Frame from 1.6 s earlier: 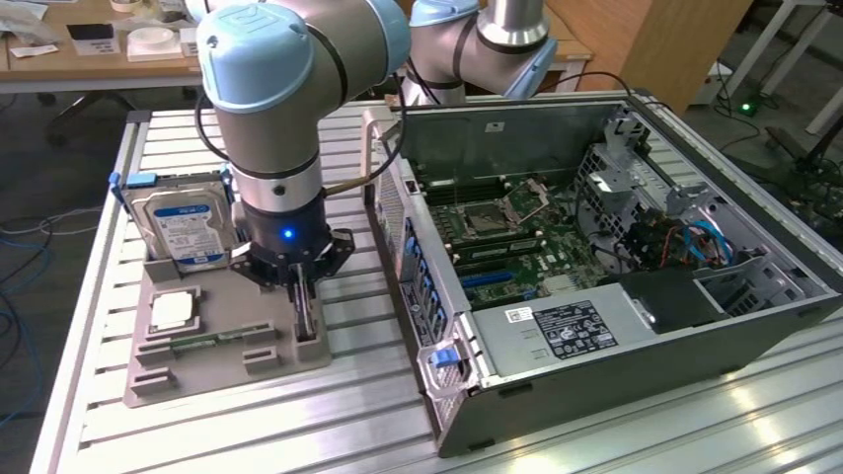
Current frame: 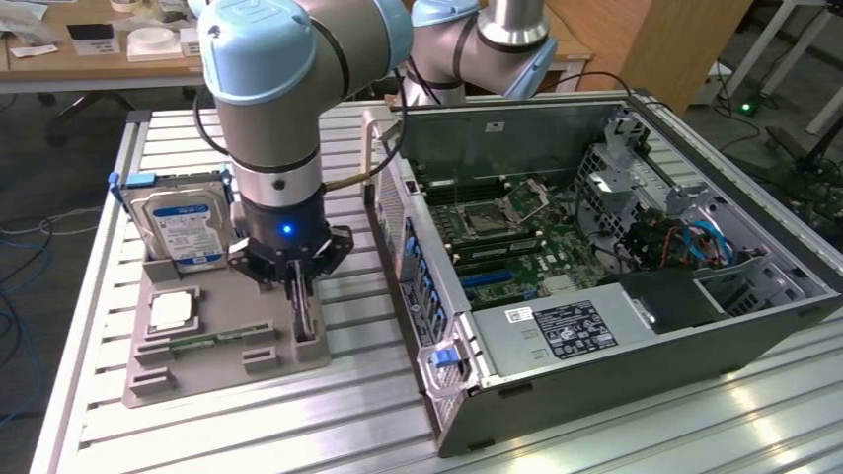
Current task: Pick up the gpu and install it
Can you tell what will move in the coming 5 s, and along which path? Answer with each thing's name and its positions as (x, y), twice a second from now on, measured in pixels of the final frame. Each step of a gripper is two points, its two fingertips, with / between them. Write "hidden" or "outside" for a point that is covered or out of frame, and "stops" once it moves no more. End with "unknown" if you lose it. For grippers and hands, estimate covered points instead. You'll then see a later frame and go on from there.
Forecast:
graphics card: (298, 283) (297, 279) (296, 275) (296, 270) (295, 264) (293, 258) (292, 251) (291, 243) (290, 236) (289, 227) (287, 217)
gripper: (306, 292)/(291, 295) (306, 289)/(290, 291) (305, 284)/(289, 287) (304, 279)/(288, 282) (303, 274)/(287, 276) (303, 268)/(286, 270) (302, 262)/(285, 264) (301, 257)/(284, 259) (300, 249)/(283, 251) (299, 240)/(281, 242) (298, 230)/(279, 233)

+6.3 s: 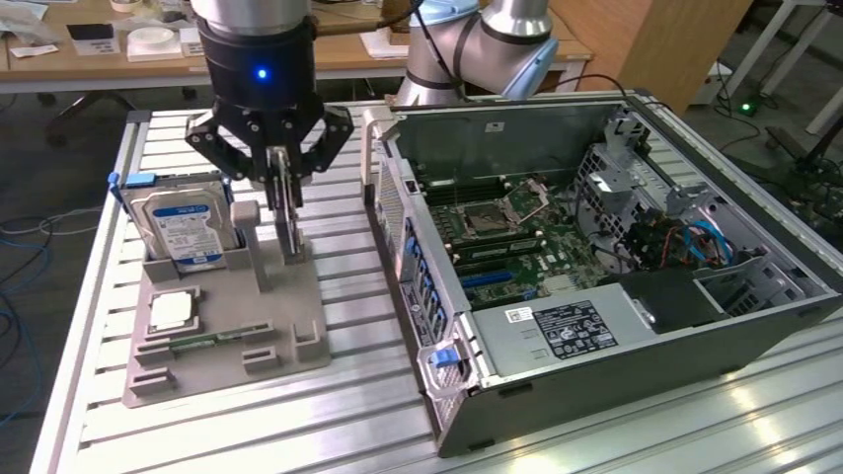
graphics card: (283, 191) (281, 177) (279, 162) (277, 151) (280, 143) (298, 142) (316, 141) (334, 139) (352, 138) (374, 136) (396, 135)
gripper: (294, 202)/(274, 204) (292, 191)/(272, 192) (291, 178)/(270, 180) (289, 164)/(268, 166) (288, 159)/(267, 161) (292, 159)/(270, 161) (310, 157)/(289, 159) (331, 156)/(311, 157) (354, 153)/(334, 155) (377, 151)/(358, 153) (397, 150)/(378, 151)

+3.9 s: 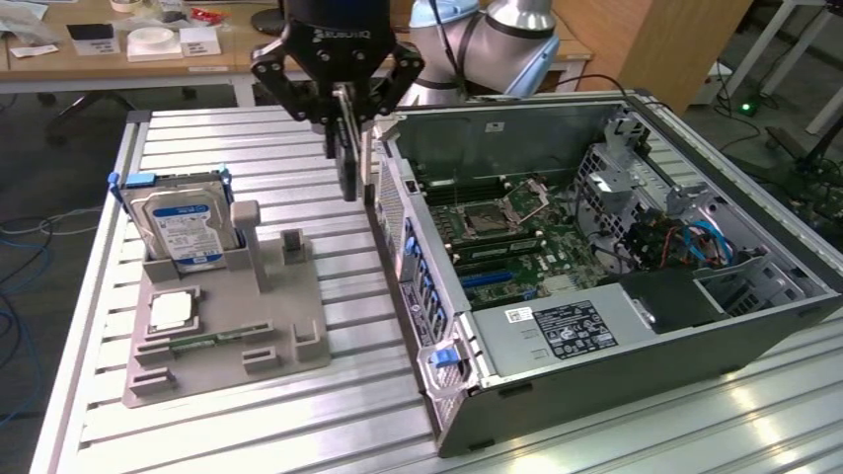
graphics card: (348, 138) (370, 137) (391, 135) (413, 133) (435, 132) (453, 131) (471, 130) (489, 129) (508, 128) (527, 126) (547, 125)
gripper: (350, 154)/(329, 155) (373, 152)/(353, 153) (393, 150)/(374, 151) (410, 149)/(392, 150) (428, 147)/(410, 148) (446, 146)/(428, 147) (463, 144)/(446, 145) (479, 143)/(462, 144) (495, 141)/(479, 143) (514, 140)/(498, 141) (533, 138)/(517, 139)

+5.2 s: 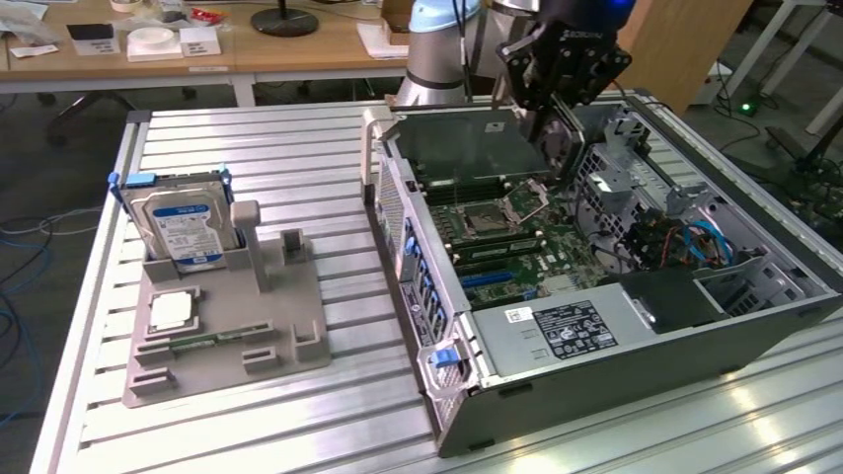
graphics card: (553, 125) (570, 124) (581, 123) stops
gripper: (540, 138)/(525, 139) (559, 136)/(543, 137) (573, 135)/(559, 136) stops

